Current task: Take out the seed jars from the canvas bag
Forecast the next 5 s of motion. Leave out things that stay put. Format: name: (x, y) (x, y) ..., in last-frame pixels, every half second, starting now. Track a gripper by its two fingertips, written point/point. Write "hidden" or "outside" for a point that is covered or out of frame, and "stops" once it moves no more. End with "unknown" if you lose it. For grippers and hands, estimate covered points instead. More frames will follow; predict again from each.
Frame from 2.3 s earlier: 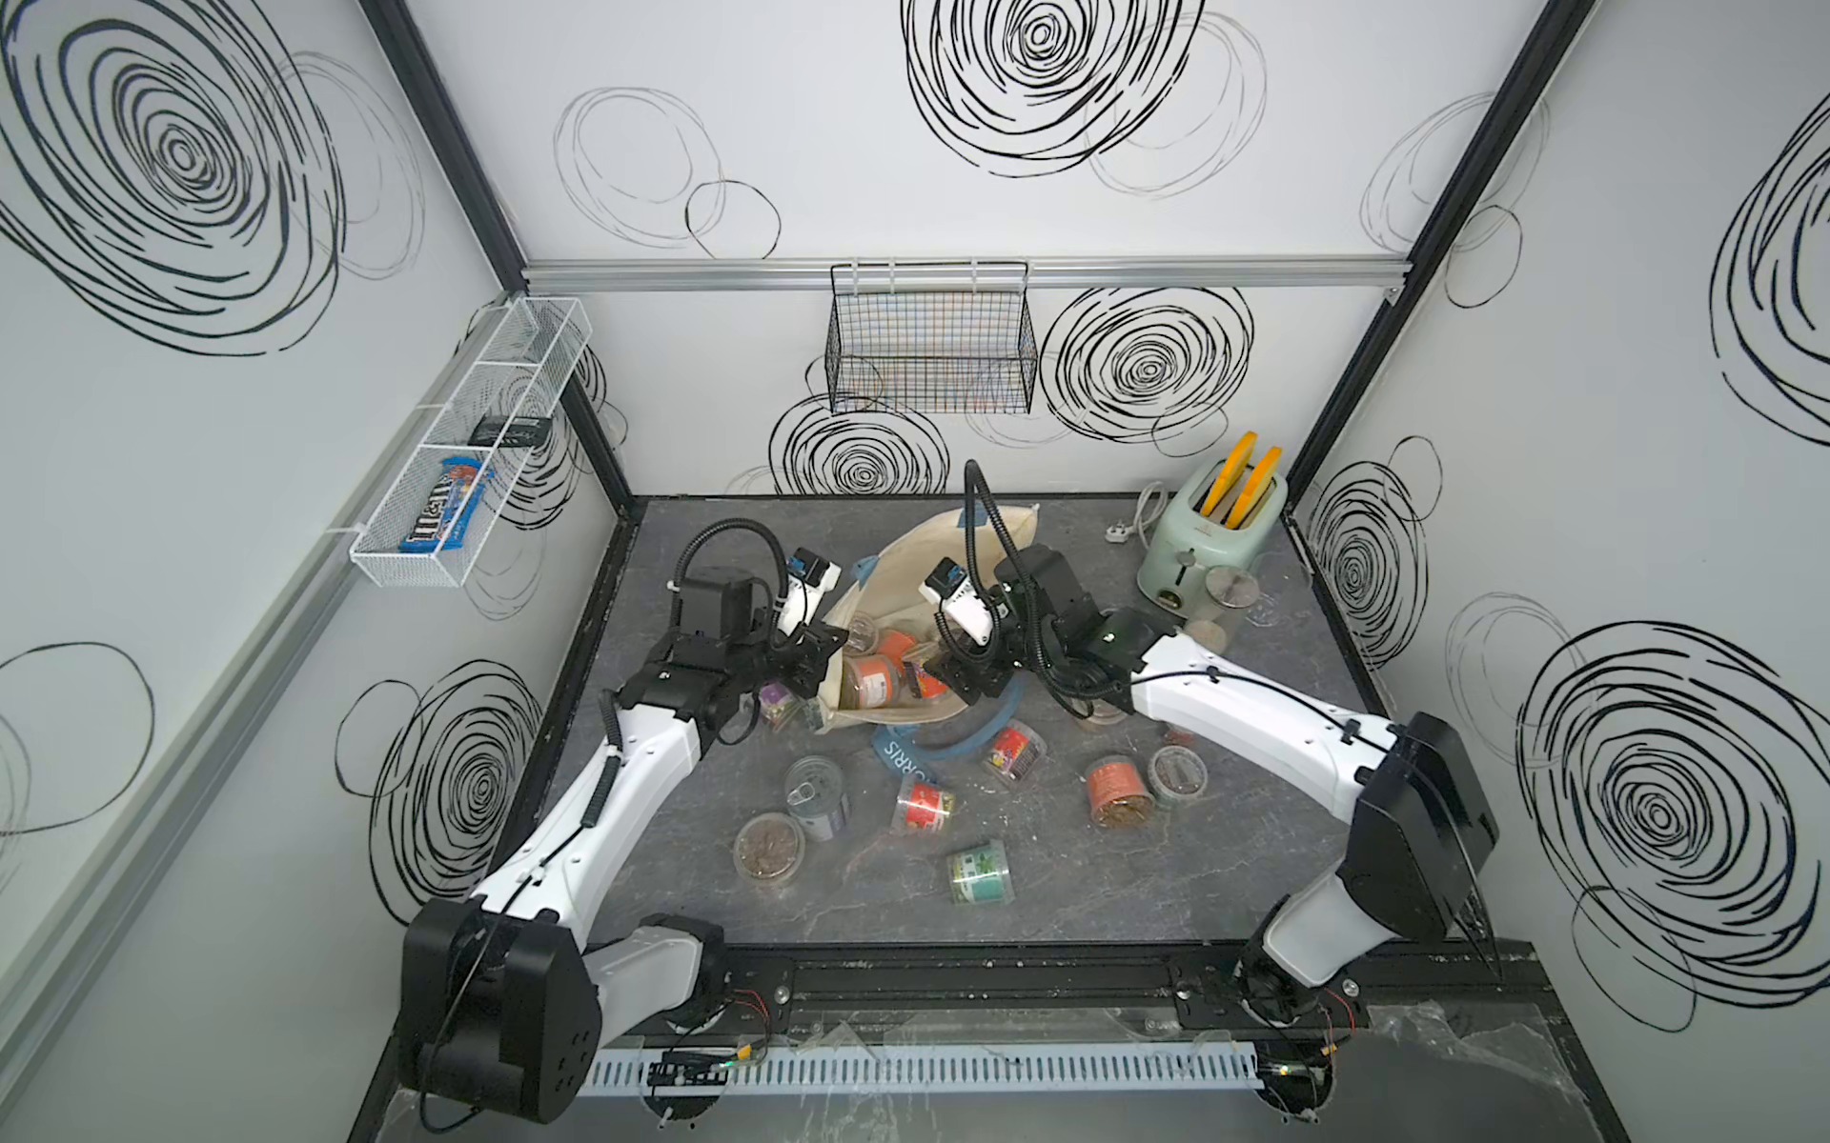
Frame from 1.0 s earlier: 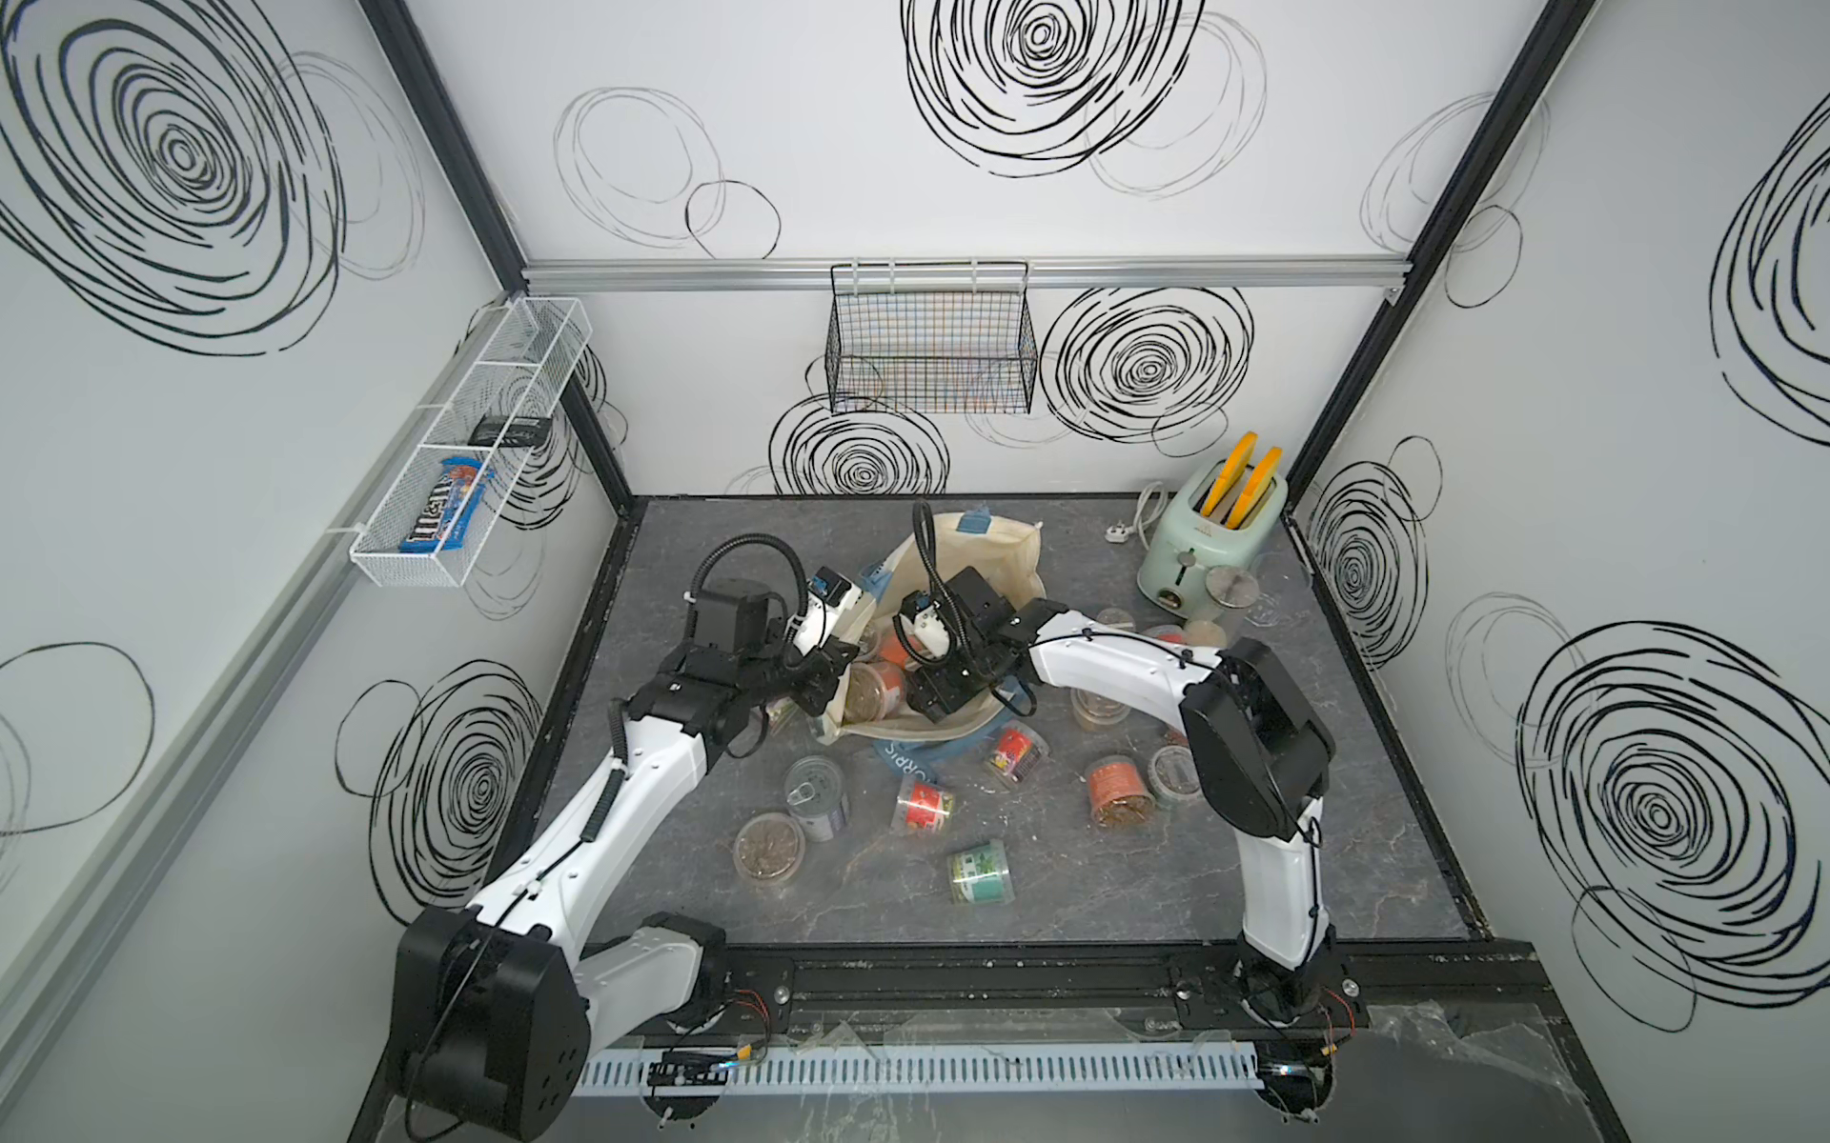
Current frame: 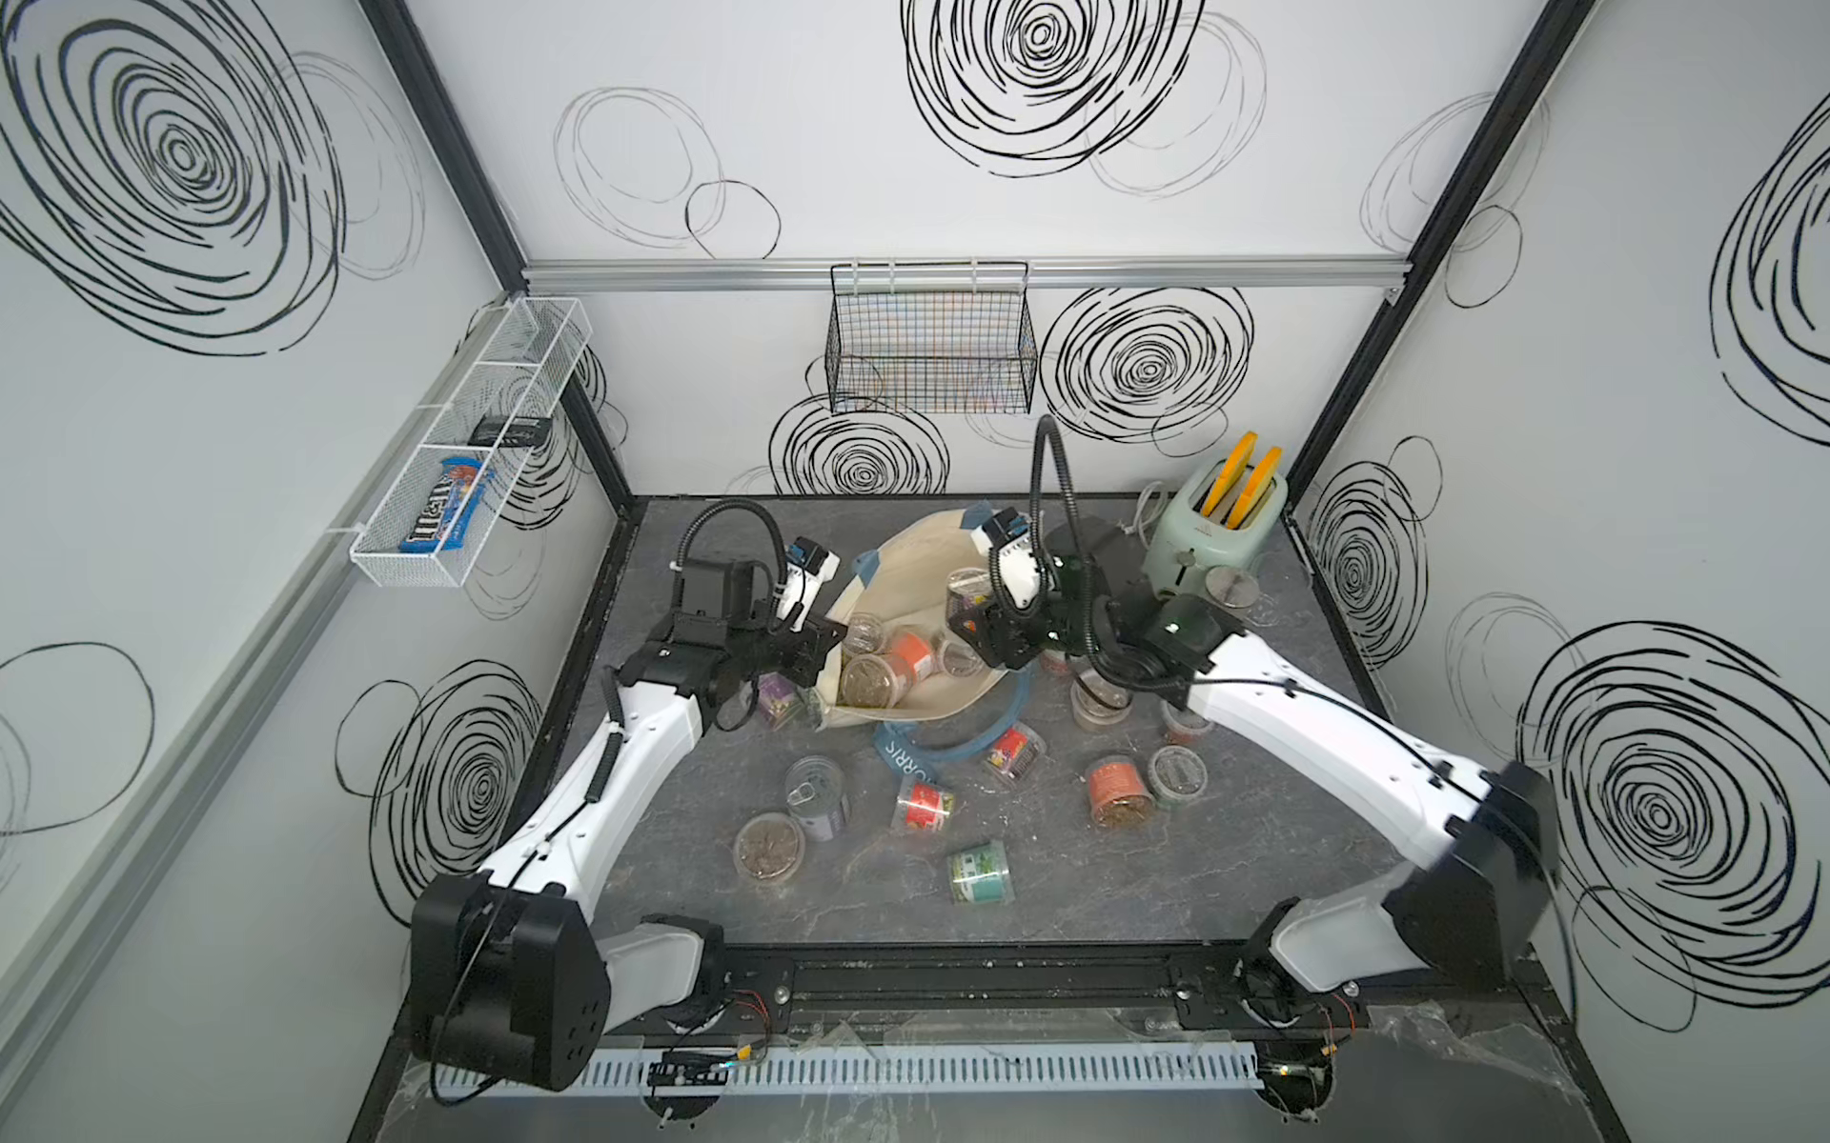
clear seed jar with dark red label: (969, 597) (1038, 642) (1045, 759) (1047, 817) stops
robot's left gripper: (844, 628)/(845, 629) (809, 595)/(811, 595) (802, 592)/(803, 592) (802, 593)/(803, 593) (802, 594)/(803, 594) (816, 604)/(818, 604) (833, 631)/(835, 631) (850, 639)/(851, 640) (869, 653)/(871, 654) stops
robot's right gripper: (951, 625)/(987, 601) (1023, 681)/(1060, 656) (1023, 769)/(1058, 748) (1029, 848)/(1064, 825) (1013, 821)/(1059, 790) (957, 683)/(1004, 643) (930, 665)/(977, 635) (937, 683)/(986, 656) (949, 646)/(1003, 631) (942, 659)/(991, 646) (939, 669)/(990, 657)

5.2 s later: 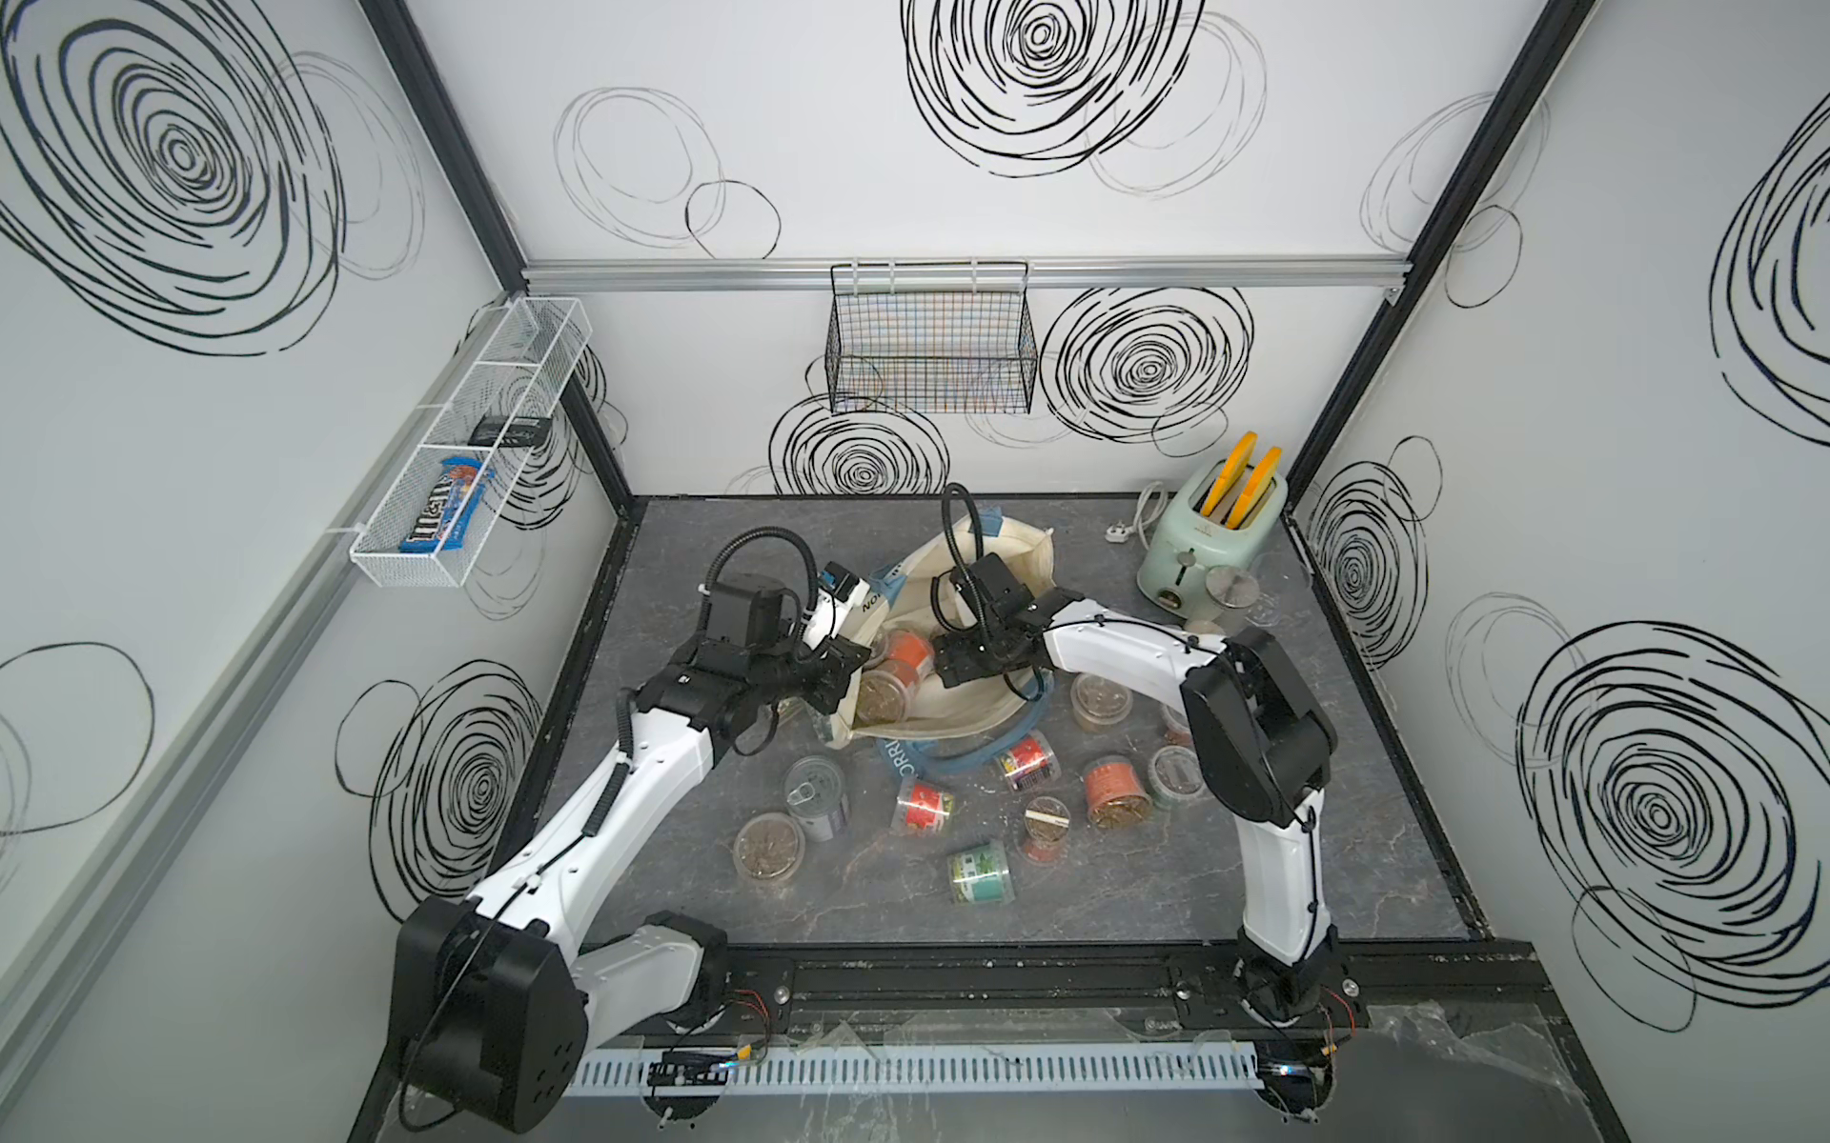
cream canvas bag with blue handles: (938, 634) (929, 629) (915, 617) (908, 615) (902, 613) (895, 612) (883, 614) (870, 616) (864, 617) (878, 617) (890, 622)
seed jar with red label: (955, 657) (958, 642) (966, 603) (998, 636) (1029, 670) (1061, 703) (1054, 705) stops
seed jar with orange label: (906, 652) (912, 654) (918, 652) (908, 648) (899, 644) (889, 640) (877, 637) (865, 634) (858, 632) (874, 632) (884, 633)
wide clear jar of brown seeds: (878, 694) (876, 686) (872, 666) (862, 662) (851, 658) (841, 654) (828, 653) (816, 652) (809, 652) (825, 655) (837, 661)
small clear seed jar: hidden hidden (861, 634) (852, 629) (843, 623) (835, 617) (824, 613) (813, 609) (806, 606) (819, 610) (830, 616)
seed jar with purple label: hidden hidden (778, 692) (767, 693) (757, 695) (746, 697) (735, 694) (724, 691) stops
robot's left gripper: (869, 652)/(870, 653) (859, 638)/(860, 639) (821, 606)/(822, 607) (799, 589)/(801, 590) (788, 587)/(790, 587) (771, 582)/(773, 582) (737, 573)/(739, 573) (737, 575)/(739, 575) (737, 574)/(739, 573) (766, 578)/(768, 578) (793, 599)/(795, 599)
robot's right gripper: (938, 667)/(987, 655) (944, 651)/(989, 640) (960, 630)/(1005, 617) (1063, 625)/(1108, 618) (1059, 691)/(1102, 685) (1046, 729)/(1090, 721) (1024, 722)/(1071, 709) (1014, 705)/(1064, 690) (1010, 688)/(1060, 674) (957, 611)/(1011, 585) (888, 669)/(943, 633)

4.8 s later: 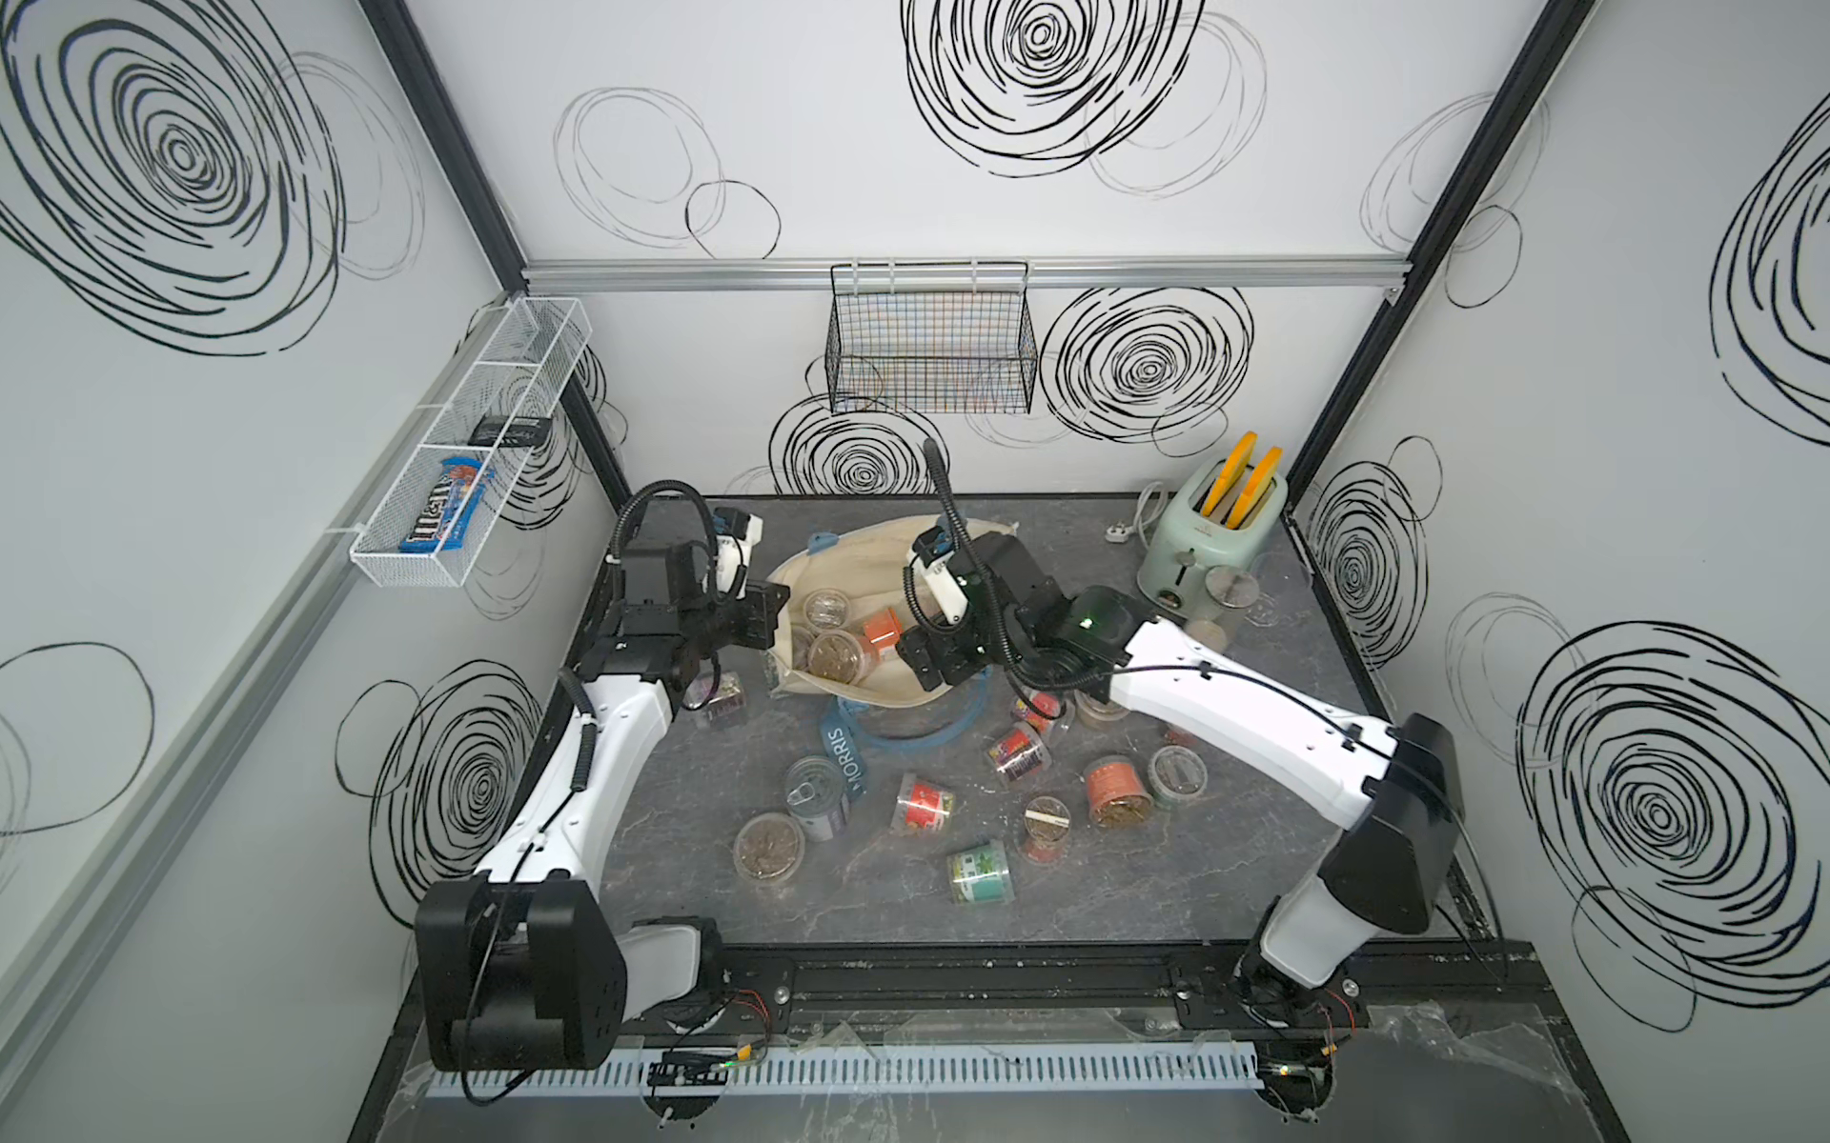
cream canvas bag with blue handles: (886, 617) (895, 628) stops
small clear seed jar: (826, 612) (834, 624) (842, 636) (846, 644) (846, 646) (846, 648) (842, 651) stops
robot's left gripper: (788, 589)/(789, 590) (801, 614)/(803, 614) (824, 650)/(826, 651) (827, 655)/(829, 656) (830, 659)/(831, 660) (826, 652)/(827, 653) (825, 649)/(826, 650) (823, 647)/(824, 647) stops
robot's right gripper: (901, 648)/(958, 612) (893, 678)/(946, 643) (932, 682)/(985, 651) (918, 676)/(961, 626) (936, 691)/(934, 618) (923, 700)/(901, 632) (918, 690)/(894, 626) (907, 682)/(885, 623) (909, 674)/(891, 624) (914, 654)/(896, 598) (918, 695)/(890, 634)

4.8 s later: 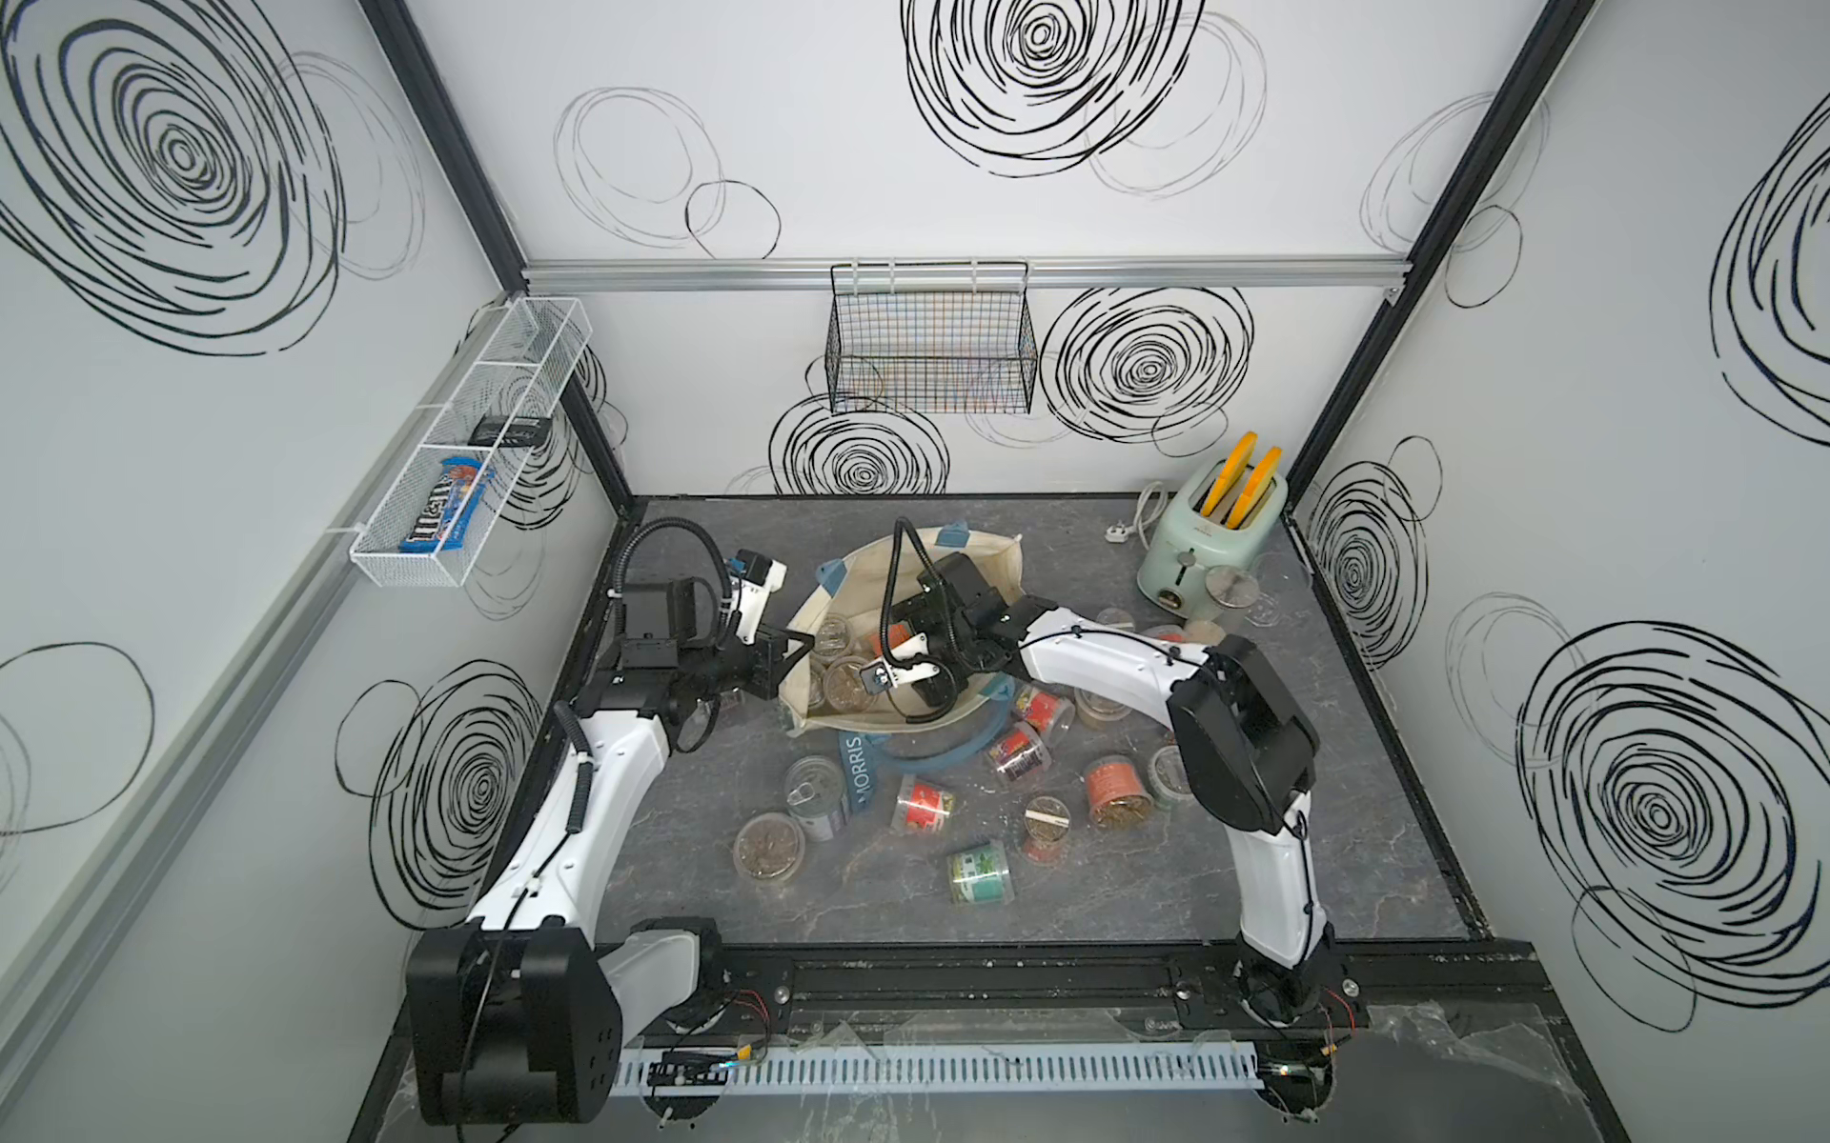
cream canvas bag with blue handles: (901, 634) (901, 634) (901, 634) (899, 634) (898, 633) (896, 629) (894, 629) (893, 629) (888, 620) (878, 600) (875, 592)
seed jar with orange label: (901, 640) (901, 642) (903, 642) (909, 634) (908, 633) (904, 637) (908, 630) (912, 622) (924, 615) (946, 609) (958, 746)
wide clear jar of brown seeds: (846, 683) (846, 685) (845, 686) (846, 684) (848, 683) (849, 683) (852, 681) (856, 679) (858, 670) (858, 652) (855, 634)
small clear seed jar: (832, 652) (830, 652) (829, 650) (829, 647) (829, 646) (829, 646) (828, 644) (827, 641) (826, 634) (826, 620) (823, 609)
robot's left gripper: (811, 639)/(812, 639) (812, 641)/(814, 641) (810, 640)/(811, 640) (808, 639)/(810, 640) (808, 638)/(809, 638) (807, 636)/(809, 636) (805, 635)/(807, 636) (803, 634)/(805, 635) (802, 614)/(804, 615) (792, 579)/(794, 579) (776, 562)/(778, 561)
robot's right gripper: (915, 683)/(890, 622) (914, 688)/(888, 629) (909, 674)/(890, 627) (916, 662)/(899, 615) (924, 670)/(901, 612) (920, 677)/(895, 622) (913, 667)/(896, 623) (918, 646)/(902, 602) (915, 635)/(902, 587) (949, 653)/(941, 595) (983, 778)/(965, 719)

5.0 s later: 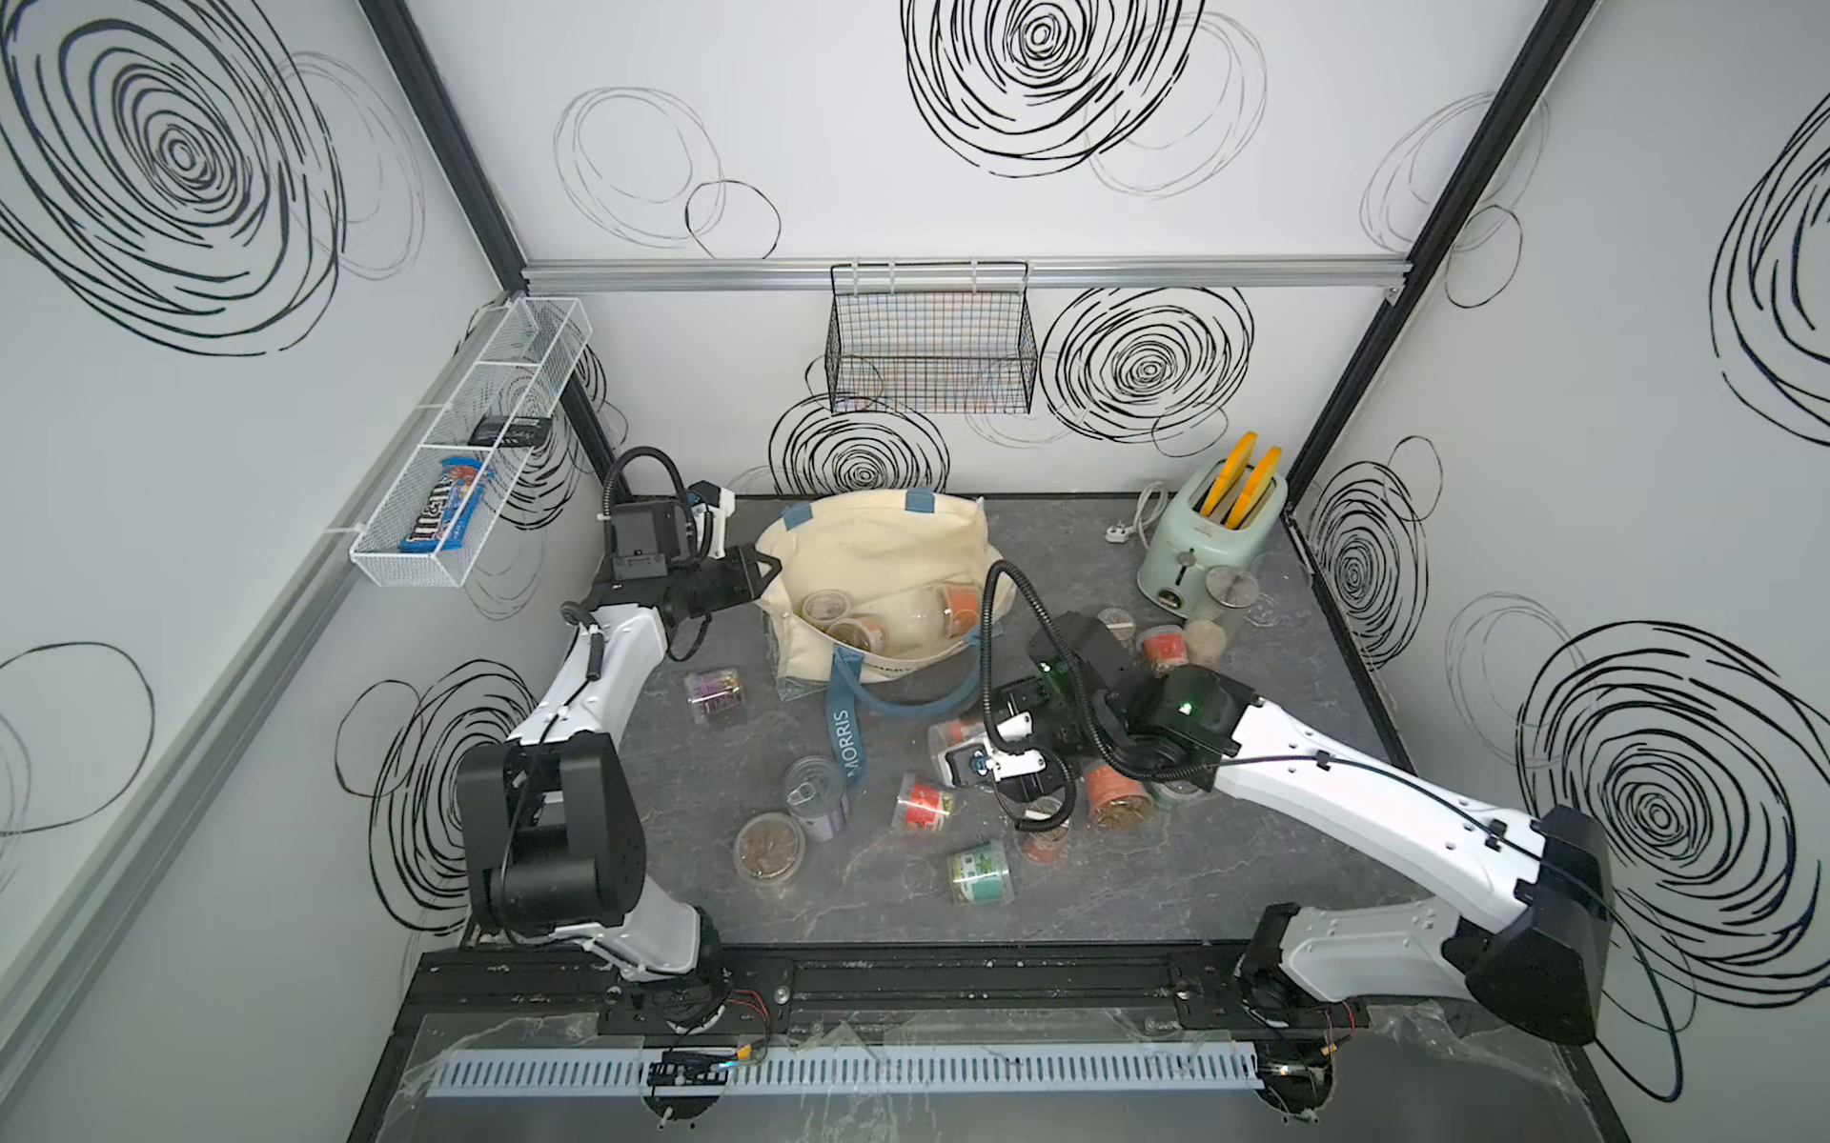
cream canvas bag with blue handles: (875, 592) (875, 592) (875, 592) (875, 593) (875, 596) (882, 602) stops
seed jar with orange label: (958, 746) (960, 769) (957, 779) stops
robot's left gripper: (776, 562)/(778, 561) (769, 557)/(770, 557) (768, 558)/(770, 557) (768, 557)/(769, 557) (775, 566)/(776, 566) (786, 592)/(788, 592) (800, 624)/(801, 624) (807, 627)/(808, 627) stops
robot's right gripper: (983, 778)/(965, 719) (978, 794)/(965, 740) (973, 803)/(963, 747) (961, 784)/(953, 704) (916, 619)/(968, 557) (888, 622)/(939, 595) (908, 649)/(962, 621) (915, 627)/(972, 606) (916, 606)/(979, 592) (913, 611)/(969, 593) (902, 633)/(958, 608)

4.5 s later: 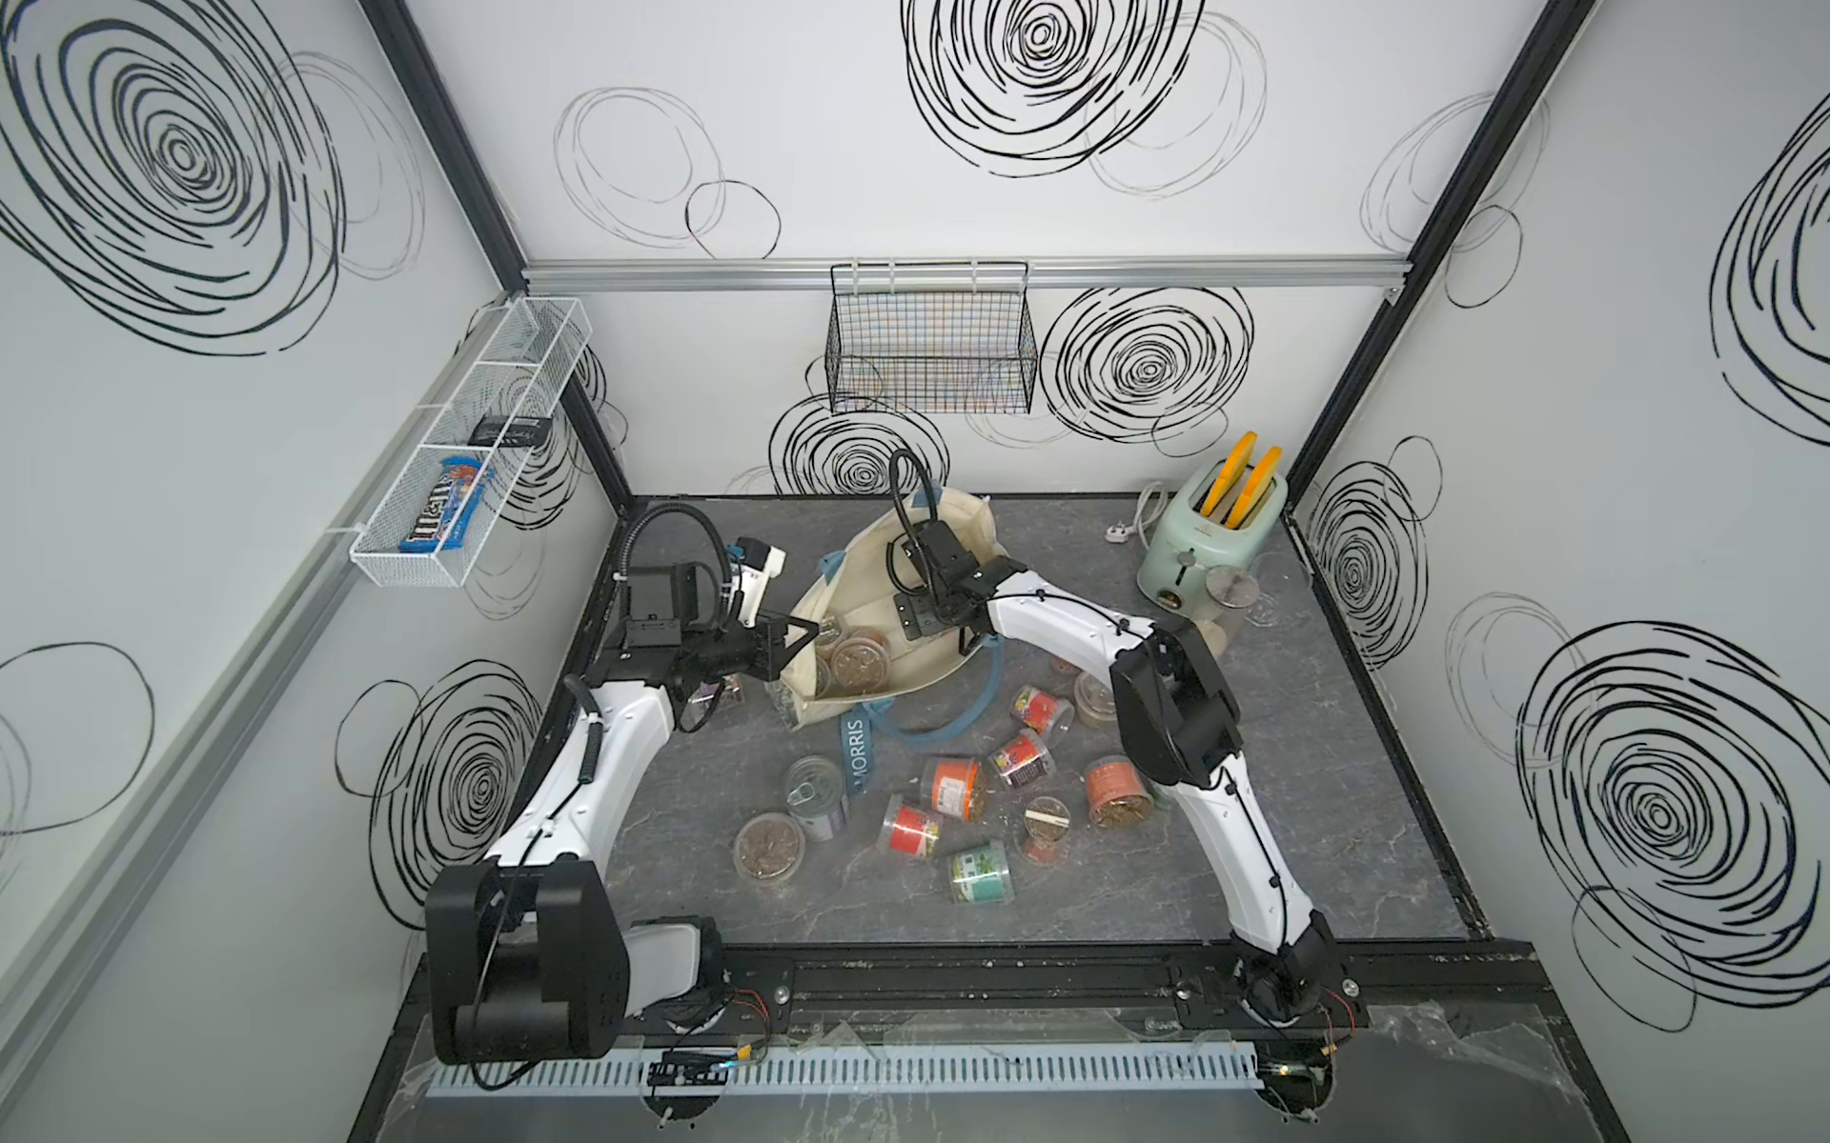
cream canvas bag with blue handles: (892, 612) (891, 612) (889, 612) (889, 614) (887, 610) (859, 588) (838, 578) stops
clear-lidded seed jar with orange label: hidden hidden (904, 614) (901, 605) (910, 580) (956, 632) (955, 685) (938, 710) (942, 714) (953, 716) (965, 714)
wide clear jar of brown seeds: (852, 663) (852, 663) (852, 663) (854, 663) (853, 663) (836, 642) (816, 630) stops
empty clear plastic container: hidden hidden hidden (895, 603) (904, 580) (950, 632) (949, 685) (928, 713) (930, 715) (928, 716) (916, 729)
robot's left gripper: (817, 628)/(818, 628) (817, 628)/(818, 629) (817, 629)/(818, 629) (817, 630)/(818, 631) (810, 627)/(812, 627) (779, 607)/(780, 607) (761, 590)/(763, 590) stops
robot's right gripper: (913, 611)/(969, 593) (902, 633)/(958, 608) (901, 630)/(943, 607) (900, 621)/(942, 601) (904, 581)/(944, 572) (954, 631)/(986, 624) (956, 693)/(991, 696) (923, 722)/(961, 729) (929, 720)/(972, 730) (941, 705)/(987, 717) (953, 698)/(1003, 708)

